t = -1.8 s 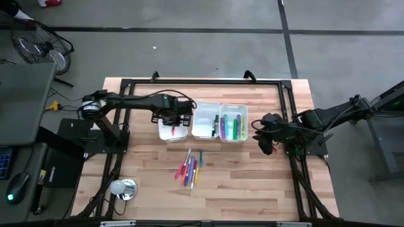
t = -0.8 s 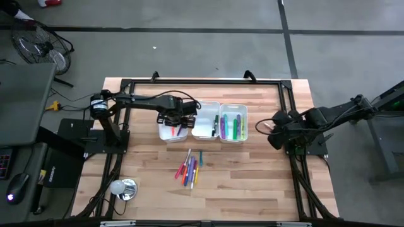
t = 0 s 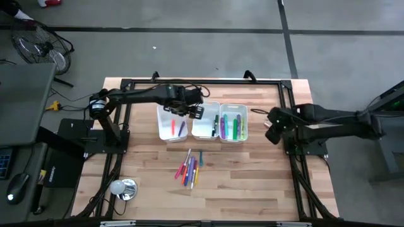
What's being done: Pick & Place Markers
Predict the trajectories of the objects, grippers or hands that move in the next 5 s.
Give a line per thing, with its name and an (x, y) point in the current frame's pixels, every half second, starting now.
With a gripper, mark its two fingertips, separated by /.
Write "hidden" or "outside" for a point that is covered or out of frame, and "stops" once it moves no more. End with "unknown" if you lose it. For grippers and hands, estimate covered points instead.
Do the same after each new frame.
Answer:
white pen with magenta cap: (273, 129) (274, 129) (274, 129) (274, 130) (274, 130) (274, 130) (274, 132) (274, 136) (274, 138) (272, 141) (271, 139)
white bin with thick markers: (234, 123) (234, 123) (234, 123) (234, 123) (234, 123) (234, 123) (234, 123) (233, 125) (231, 130) stops
robot's left gripper: (185, 112)/(193, 114) (187, 111)/(195, 113) (187, 111)/(195, 113) (184, 111)/(192, 115) (193, 109)/(198, 116) (196, 116)/(198, 125) (195, 117)/(195, 126) stops
robot's right gripper: (269, 131)/(271, 128) (266, 127)/(268, 124) (266, 127)/(268, 124) (266, 127)/(268, 124) (268, 130)/(271, 127) (268, 131)/(274, 127) (265, 134)/(270, 131) (266, 137)/(271, 133) (268, 140)/(271, 136) (270, 138)/(270, 138) (269, 137)/(269, 137)

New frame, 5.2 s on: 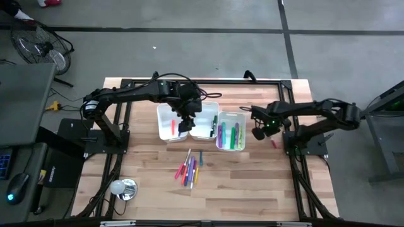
white pen with magenta cap: (270, 138) (267, 132) (259, 125) (248, 115) (243, 116) (237, 116) (234, 116) (234, 116) (232, 116) (221, 116) (207, 116)
robot's left gripper: (195, 117)/(195, 126) (208, 112)/(209, 121) (220, 106)/(222, 114) (228, 106)/(229, 113) (236, 104)/(237, 111) (236, 102)/(238, 109) (238, 106)/(240, 112) (238, 110)/(239, 111) (239, 110)/(239, 111) (224, 109)/(224, 110) (207, 107)/(208, 107)
robot's right gripper: (268, 135)/(268, 135) (265, 129)/(265, 129) (257, 122)/(257, 122) (247, 113)/(247, 113) (243, 115)/(243, 115) (236, 116)/(236, 116) (232, 116)/(232, 116) (233, 114)/(233, 114) (233, 117)/(233, 114) (245, 113)/(246, 110) (249, 116)/(250, 112)

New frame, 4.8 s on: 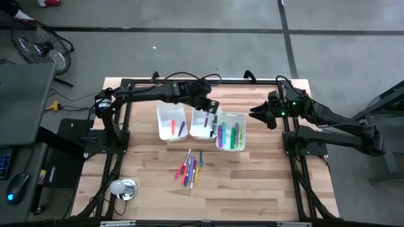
white pen with magenta cap: (208, 115) (205, 118) (205, 123) (204, 125) (199, 124) (197, 122) stops
robot's left gripper: (211, 107)/(212, 107) (207, 111)/(208, 111) (207, 114)/(208, 114) (205, 114)/(210, 115) (207, 112)/(212, 113) (204, 117)/(209, 121) (191, 140)/(196, 144) (190, 157)/(196, 161) (189, 170)/(196, 172) stops
robot's right gripper: (249, 114)/(250, 111) (249, 116)/(250, 112) (250, 117)/(251, 114) (250, 117)/(251, 113) (250, 117)/(251, 114) (250, 118)/(251, 114) (250, 120)/(251, 116) (251, 121)/(252, 118) (252, 123)/(252, 119) stops

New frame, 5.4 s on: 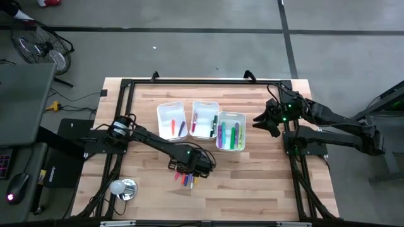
thick purple marker: (191, 169) (191, 169) (193, 169) (194, 169) (194, 170) (194, 170) (194, 170) (194, 170) hidden hidden (240, 137)
white pen with purple cap: (194, 175) (194, 175) (198, 176) (201, 178) stops
short yellow marker: (196, 175) (196, 175) (200, 175) (204, 177) (205, 177) hidden hidden hidden (205, 177) stops
robot's left gripper: (187, 172)/(194, 173) (188, 172)/(193, 174) (190, 173)/(194, 174) (191, 176)/(195, 177) (191, 173)/(195, 174) (191, 171)/(195, 173) (191, 172)/(193, 174) (191, 173)/(193, 174) (194, 166)/(195, 168) (206, 160)/(208, 161) (233, 144)/(235, 146)
robot's right gripper: (252, 125)/(253, 121) (252, 125)/(253, 121) (252, 125)/(253, 121) (254, 127)/(254, 123) (254, 128)/(255, 123) (255, 128)/(255, 124) (255, 129)/(255, 124) (255, 129)/(256, 124) (255, 129)/(256, 124) (255, 132)/(254, 127) (255, 134)/(253, 129)

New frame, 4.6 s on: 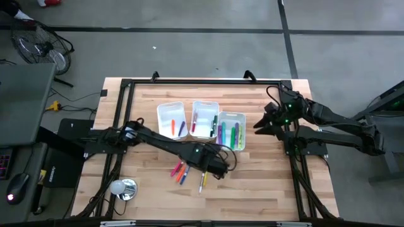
thick purple marker: hidden (240, 137) (251, 125) (254, 124) (254, 124) (251, 123) (243, 124) (235, 125) (228, 127) (227, 131) (225, 132)
robot's left gripper: (210, 158)/(212, 159) (238, 140)/(240, 142) (249, 130)/(251, 131) (253, 129)/(254, 131) (252, 130)/(254, 132) (241, 131)/(247, 138) (208, 119)/(215, 125) (195, 100)/(202, 107) (193, 88)/(198, 95) stops
robot's right gripper: (255, 133)/(253, 128) (255, 133)/(252, 128) (255, 129)/(251, 124) (250, 130)/(247, 126) (248, 129)/(247, 128) (246, 126)/(246, 125) (240, 125)/(240, 124) (227, 124)/(228, 124) (227, 128)/(228, 128) (227, 132)/(228, 132) (226, 132)/(229, 132)

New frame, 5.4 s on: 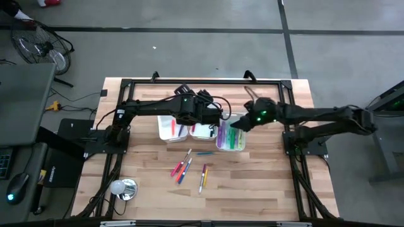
robot's left gripper: (193, 93)/(199, 100) (193, 110)/(200, 116) (198, 126)/(202, 135) (206, 142)/(207, 151) (208, 159)/(208, 167) (209, 150)/(209, 159) (207, 148)/(207, 156) (205, 147)/(206, 156) (202, 153)/(202, 161) (205, 154)/(206, 162) (205, 149)/(206, 157)
robot's right gripper: (230, 125)/(232, 124) (246, 117)/(247, 114) (256, 123)/(255, 119) (257, 126)/(256, 122) stops

